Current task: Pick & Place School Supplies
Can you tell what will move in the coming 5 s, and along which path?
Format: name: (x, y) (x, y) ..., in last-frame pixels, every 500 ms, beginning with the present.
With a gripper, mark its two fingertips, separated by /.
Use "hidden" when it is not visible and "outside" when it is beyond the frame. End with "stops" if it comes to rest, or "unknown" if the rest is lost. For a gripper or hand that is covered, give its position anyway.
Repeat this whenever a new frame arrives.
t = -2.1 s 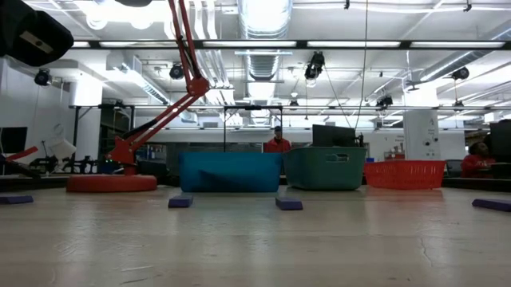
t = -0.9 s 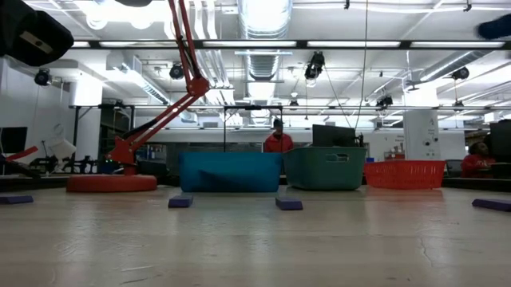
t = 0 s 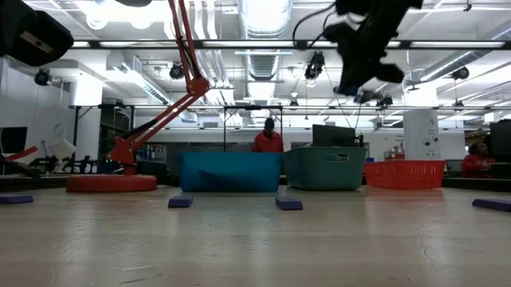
marker with blue cap: (359, 94) (326, 140) hidden hidden hidden hidden hidden hidden hidden hidden hidden
robot's right gripper: (340, 94)/(343, 96) (311, 140)/(314, 141) (307, 163)/(310, 163) (306, 163)/(312, 164) (301, 131)/(308, 133) (325, 82)/(331, 86) (366, 48)/(375, 52) (422, 48)/(435, 52) (482, 80)/(500, 80) (506, 129)/outside (503, 174)/outside

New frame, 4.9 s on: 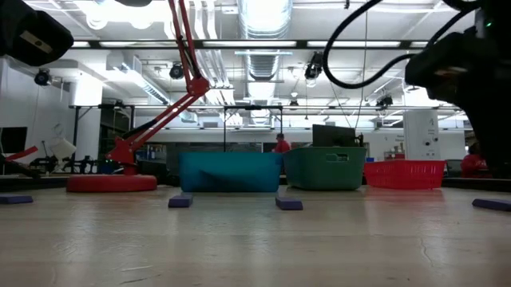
purple eraser: (493, 205) (493, 205) (493, 205) (498, 205) (502, 205) (489, 174) (472, 134) (436, 108) (409, 118) (401, 134) hidden
robot's right gripper: (504, 170)/outside (483, 181)/(508, 185) (483, 202)/outside (489, 211)/outside outside outside (477, 144)/(487, 144) (421, 100)/(428, 102) (398, 113)/(404, 114) (388, 151)/(394, 152) (389, 174)/(396, 173)

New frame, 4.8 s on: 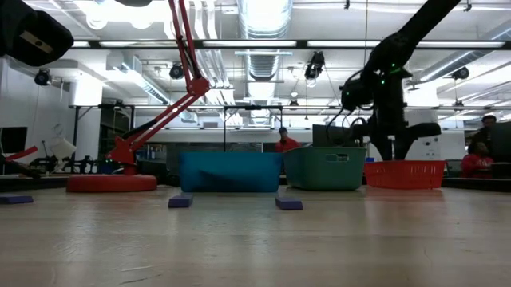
purple eraser: (289, 203) (289, 203) (289, 203) (289, 203) (289, 203) (289, 203) (289, 203) (289, 203) (289, 203) (289, 203) (316, 204)
robot's right gripper: (389, 171)/(396, 171) (386, 169)/(396, 169) (371, 135)/(382, 137) (354, 107)/(366, 113) (348, 107)/(363, 116) (279, 112)/(295, 123) (249, 154)/(260, 160) (257, 162)/(261, 164) (272, 190)/(272, 189) (279, 202)/(279, 202) (313, 206)/(311, 207)

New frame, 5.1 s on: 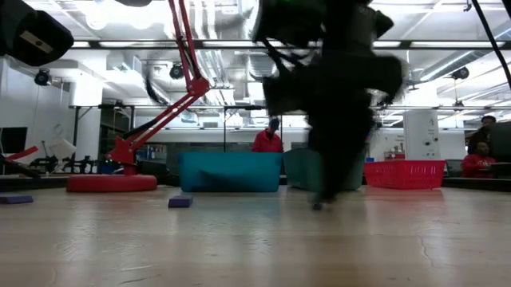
purple eraser: (322, 204) (328, 204) (330, 204) (330, 204) (330, 204) (330, 204) (330, 204) (349, 204) (384, 205) stops
robot's right gripper: (338, 208)/(335, 209) (345, 152)/(344, 157) (303, 125)/(316, 131) (308, 157)/(336, 165) (315, 199)/(348, 205) (307, 193)/(337, 199) (274, 179)/(301, 187) (305, 204)/(332, 208) (342, 179)/(363, 180) (356, 170)/(373, 171) (360, 179)/(383, 179)

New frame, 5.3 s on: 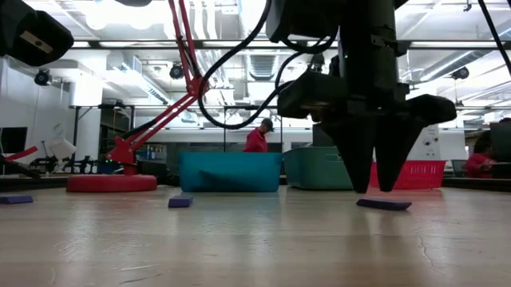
purple eraser: (384, 205) (384, 205) (384, 205) (382, 204) (368, 175) (370, 117) (389, 68) (392, 89) (392, 123) hidden hidden
robot's right gripper: (363, 193)/(385, 192) (371, 204)/(393, 203) (374, 213)/(393, 212) (381, 212)/(390, 211) (366, 184)/(375, 185) (359, 98)/(366, 101) (387, 68)/(393, 70) (389, 89)/(395, 90) (382, 124)/(389, 125) (393, 156)/(401, 156) (387, 156)/(400, 157)

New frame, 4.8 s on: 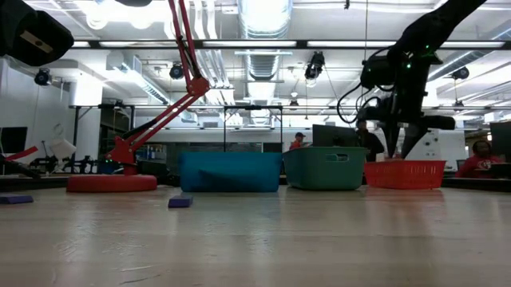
robot's left gripper: (4, 47)/outside (4, 47)/outside (4, 47)/outside (4, 47)/outside (4, 47)/outside (4, 47)/outside (17, 45)/outside (34, 97)/(51, 85) (35, 126)/(53, 118) (1, 147)/(13, 141) (12, 136)/outside
robot's right gripper: (390, 157)/(400, 158) (371, 144)/(383, 148) (320, 107)/(326, 114) (284, 48)/(287, 63) (272, 26)/(274, 44) stops

